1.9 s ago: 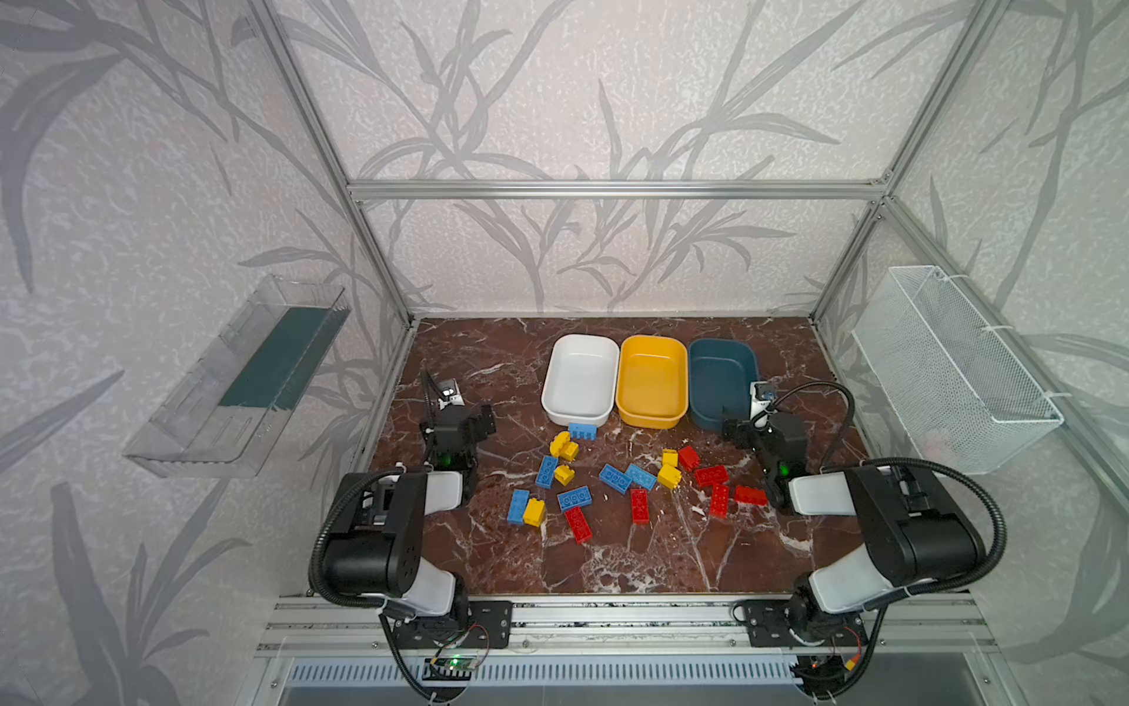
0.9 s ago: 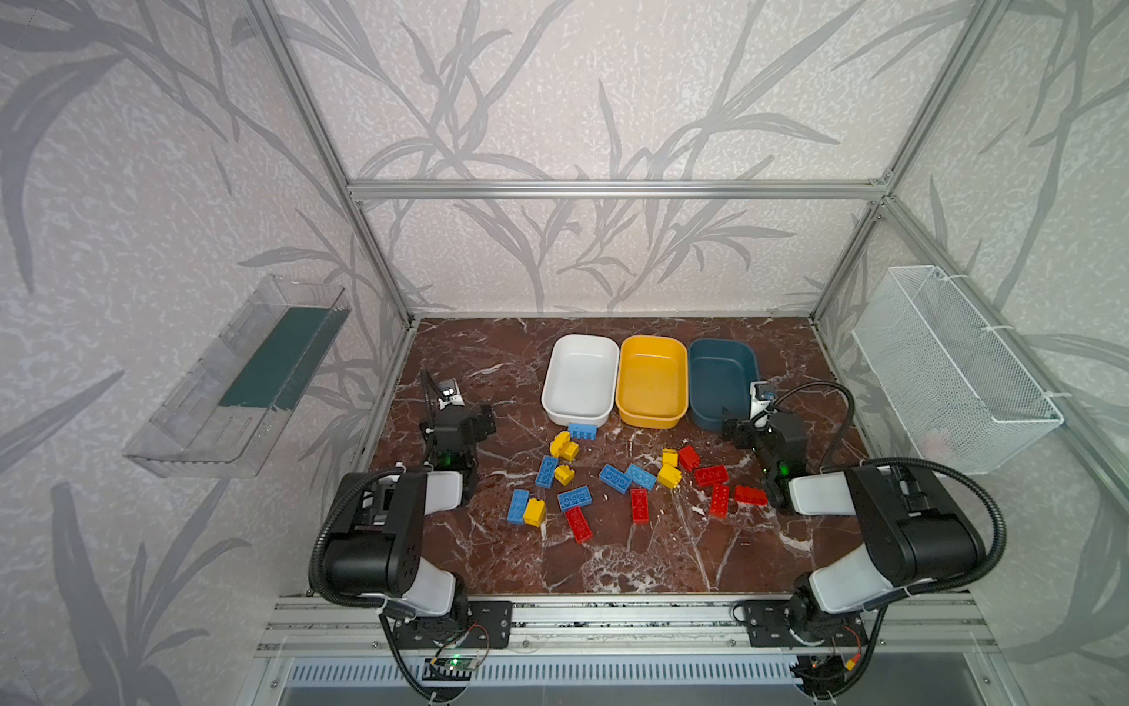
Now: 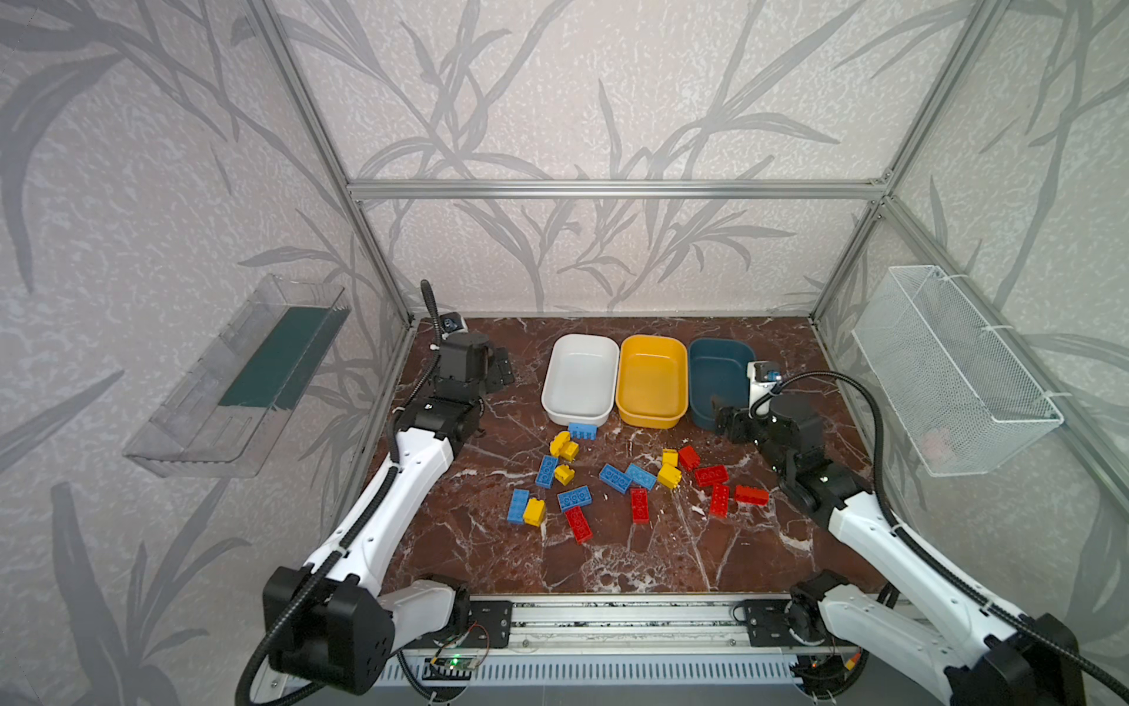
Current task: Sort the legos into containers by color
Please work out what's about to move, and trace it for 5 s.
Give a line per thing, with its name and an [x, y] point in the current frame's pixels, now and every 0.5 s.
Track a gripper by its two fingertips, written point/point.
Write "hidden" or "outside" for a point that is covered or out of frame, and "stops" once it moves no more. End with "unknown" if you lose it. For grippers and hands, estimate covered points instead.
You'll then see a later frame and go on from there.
small red lego brick: [688, 457] [688, 457] hidden hidden hidden hidden [723, 411] [727, 410] hidden hidden hidden
robot's left gripper: [447, 369]/[496, 355] [476, 437]/[523, 425] [487, 450]/[532, 439] [489, 449]/[534, 439] [490, 449]/[535, 439] [492, 447]/[538, 440] [506, 454]/[550, 455] [527, 470]/[568, 478] [555, 510]/[593, 517] [561, 526]/[597, 531] [575, 528]/[591, 531]
robot's right gripper: [714, 398]/[759, 394] [692, 458]/[721, 450] [678, 462]/[705, 452] [683, 466]/[698, 460] [684, 462]/[698, 457] [697, 410]/[712, 409] [718, 397]/[735, 400] [712, 389]/[741, 394] [712, 411]/[742, 417] stops

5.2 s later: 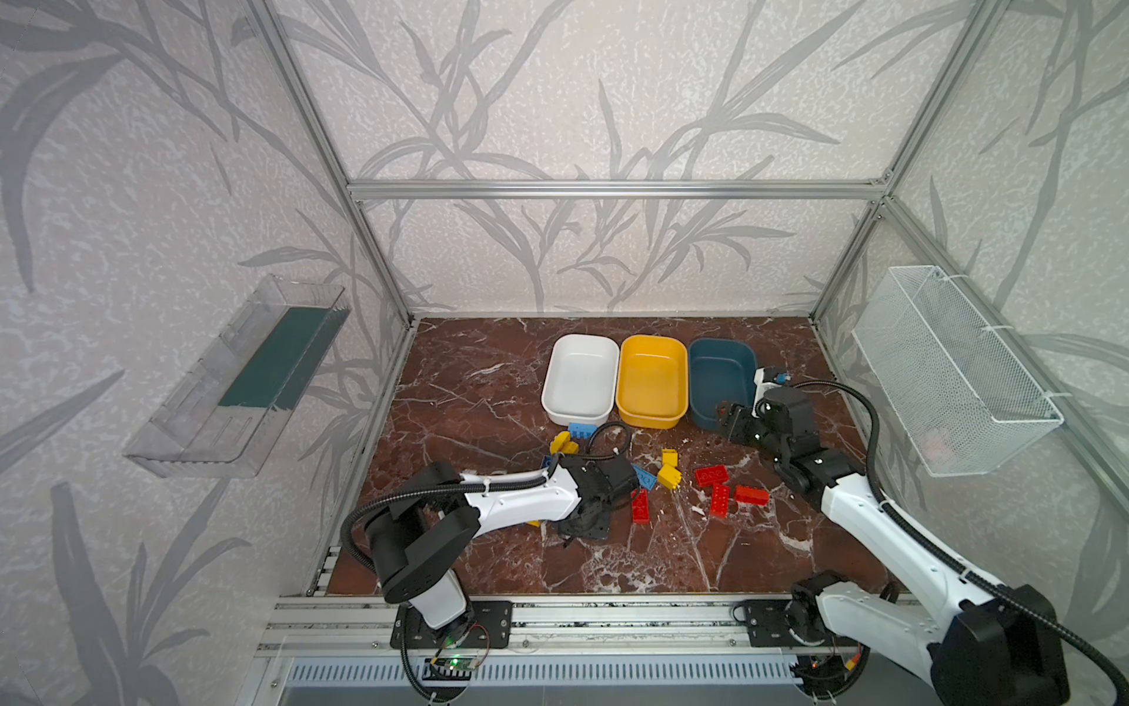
long red lego brick: [750, 496] [750, 496] [750, 496] [750, 496] [750, 496] hidden hidden hidden hidden hidden [803, 447]
robot's left gripper: [576, 526]/[590, 529] [598, 473]/[613, 476] [650, 394]/[664, 396] [699, 379]/[712, 382] [713, 390]/[727, 392] [706, 381]/[737, 386] [696, 365]/[731, 371] [663, 403]/[697, 410] [645, 404]/[679, 411] [623, 430]/[658, 439] [597, 457]/[634, 464]
robot's right gripper: [717, 407]/[746, 414] [720, 416]/[749, 423] [728, 442]/[759, 450] [735, 461]/[767, 471] [743, 474]/[777, 488] [742, 484]/[782, 500] [737, 490]/[776, 505] [733, 496]/[768, 507] [733, 495]/[763, 504] [734, 471]/[768, 480] [776, 435]/[812, 457]

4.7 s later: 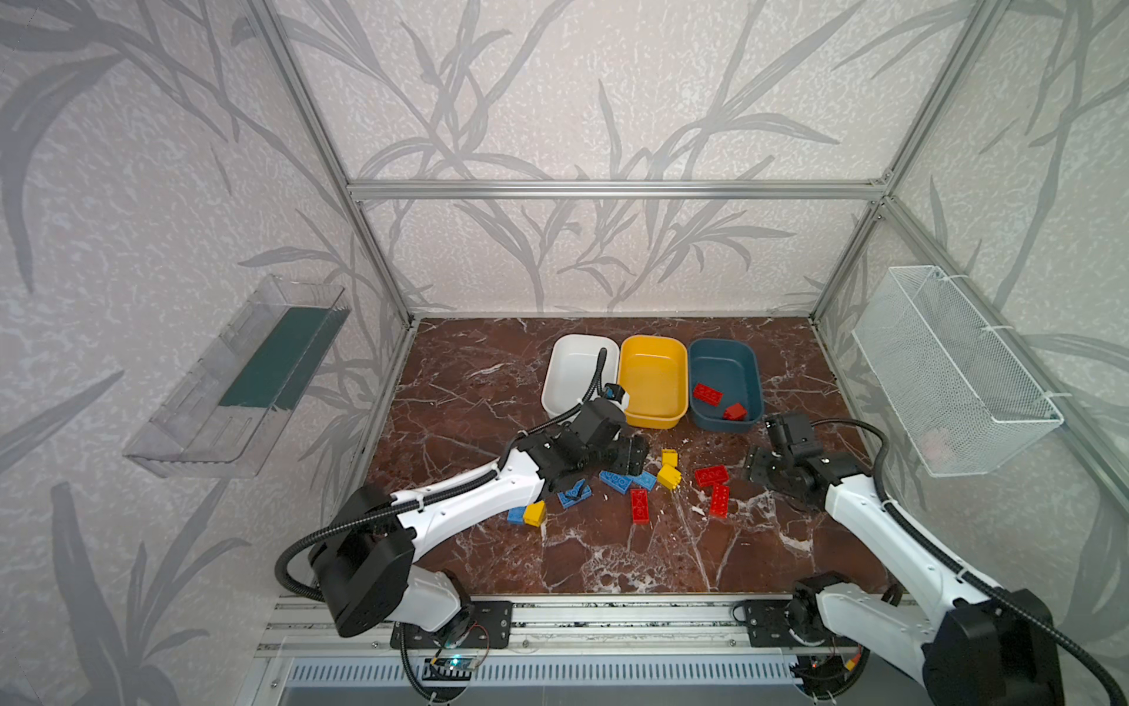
long red lego brick: hidden [803, 447] [806, 443] hidden hidden hidden [727, 380] [714, 398] stops
robot's left gripper: [612, 440]/[648, 449] [589, 465]/[625, 473] [575, 464]/[611, 472] [573, 466]/[610, 474] [572, 467]/[609, 475] [561, 472]/[605, 479] [566, 491]/[610, 499] [592, 491]/[632, 502] [616, 495]/[652, 507] [625, 507]/[650, 516] [632, 507]/[645, 511]
robot's right gripper: [749, 465]/[786, 479] [783, 421]/[817, 443] [784, 421]/[819, 438] [791, 440]/[811, 449] [794, 440]/[809, 447] [755, 394]/[769, 399] [712, 376]/[725, 379] [707, 381]/[735, 387] [725, 408]/[753, 418] [741, 417]/[770, 429] [742, 418]/[770, 430]

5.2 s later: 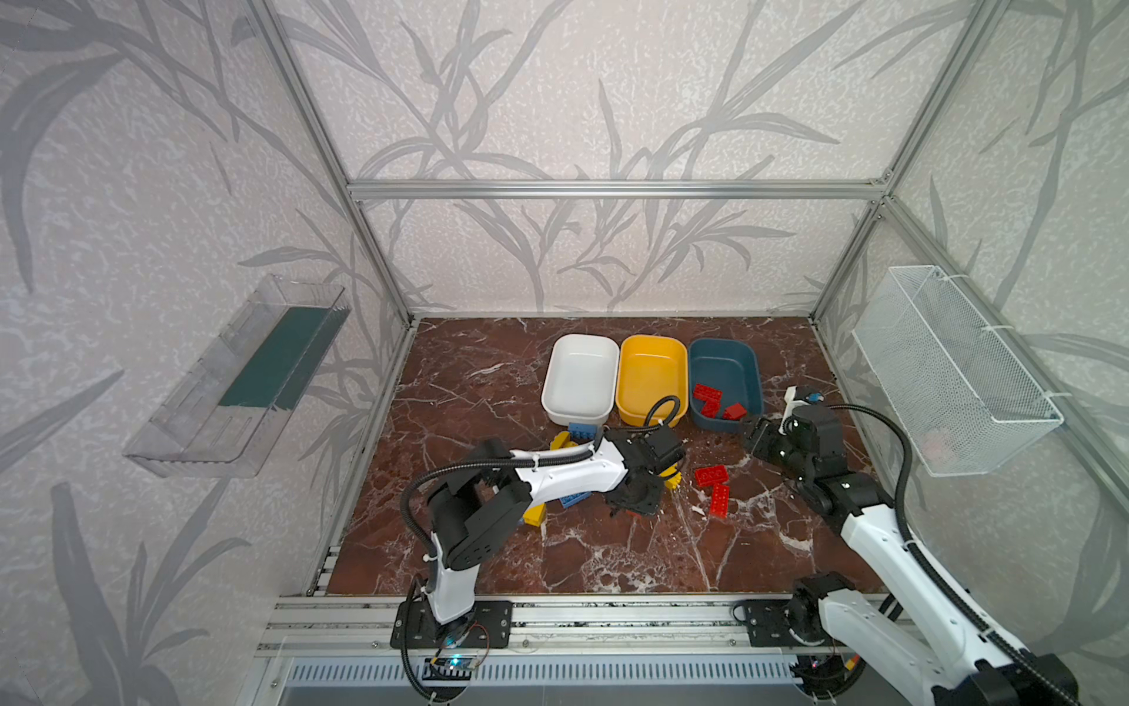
long red lego brick: hidden hidden hidden [727, 378] [723, 394] stops
robot's left gripper: [631, 501]/[644, 506] [660, 436]/[673, 440] [695, 382]/[707, 385] [717, 384]/[727, 387] [714, 387]/[735, 392] [708, 370]/[737, 377] [678, 357]/[711, 366] [646, 366]/[681, 374] [605, 394]/[639, 399] [571, 430]/[613, 434] [527, 443]/[574, 446]
robot's right gripper: [741, 422]/[770, 433] [739, 443]/[768, 454] [735, 468]/[765, 477] [722, 490]/[754, 494] [723, 493]/[756, 497] [718, 501]/[752, 504] [712, 501]/[746, 505] [709, 502]/[736, 505] [708, 496]/[723, 498] [709, 480]/[724, 481] [712, 414]/[727, 416]

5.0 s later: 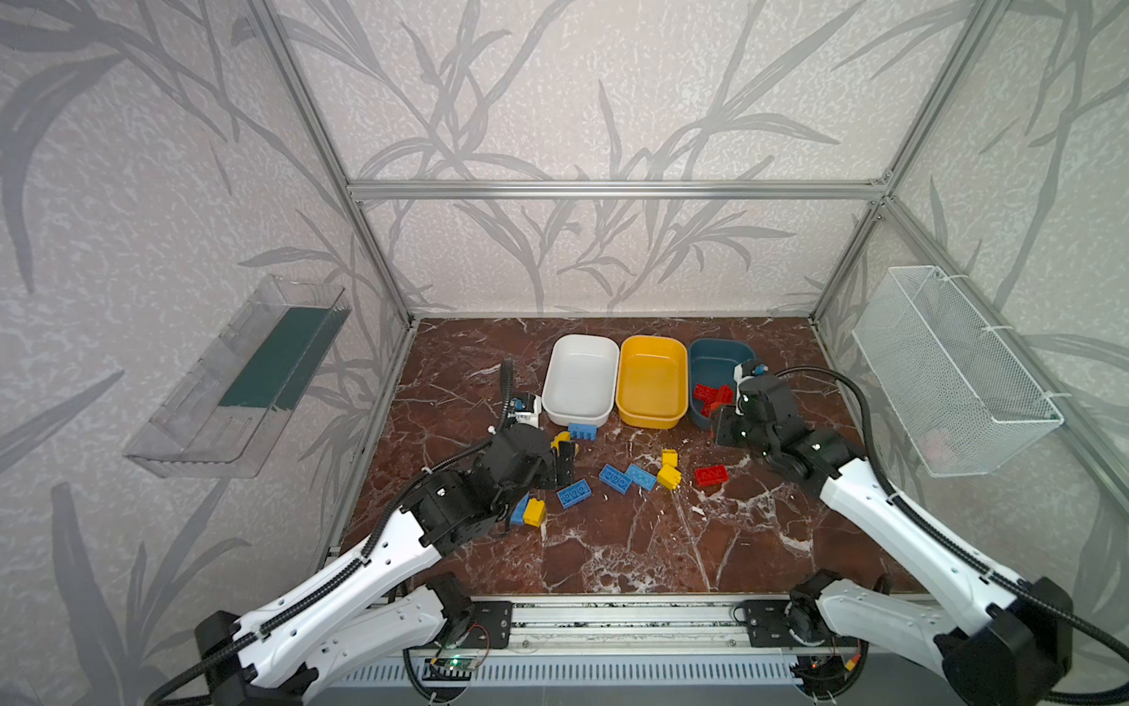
robot's left gripper: [527, 443]/[574, 446] [517, 474]/[562, 474] [515, 476]/[560, 476] [522, 464]/[568, 469] [532, 450]/[578, 457] [533, 462]/[578, 464] [535, 464]/[580, 466] [535, 465]/[579, 466] [526, 462]/[571, 462] [524, 471]/[569, 472] [530, 481]/[573, 482]
robot's right gripper: [712, 414]/[727, 416] [721, 380]/[735, 384] [708, 370]/[733, 378] [702, 384]/[737, 391] [692, 432]/[732, 432] [687, 467]/[729, 462] [694, 480]/[729, 477] [699, 477]/[728, 475] [691, 430]/[720, 428] [718, 379]/[747, 384] [710, 379]/[738, 387]

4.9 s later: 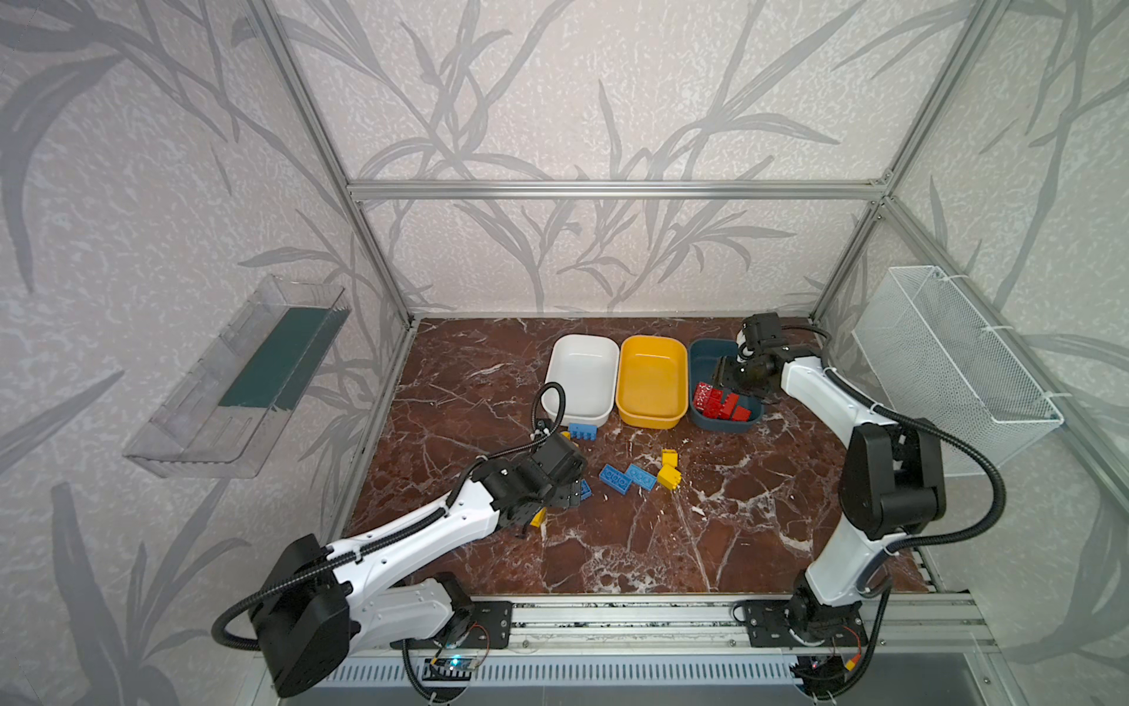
long blue lego brick: [573, 494] hidden hidden hidden hidden hidden hidden hidden hidden [652, 401] [654, 404]
robot's left gripper: [529, 480]/[573, 481] [536, 492]/[579, 494] [549, 494]/[589, 497] [561, 496]/[588, 498] [568, 490]/[595, 494] [582, 482]/[596, 484] [596, 456]/[610, 458] [638, 386]/[651, 388] [650, 378]/[663, 379] [641, 375]/[670, 378] [602, 365]/[643, 367]
robot's right gripper: [712, 379]/[738, 386] [709, 374]/[742, 384] [700, 390]/[734, 397] [701, 396]/[736, 401] [706, 407]/[741, 412] [708, 409]/[744, 413] [699, 436]/[735, 437] [692, 462]/[725, 459] [689, 474]/[722, 468] [679, 484]/[713, 472] [654, 483]/[682, 467]

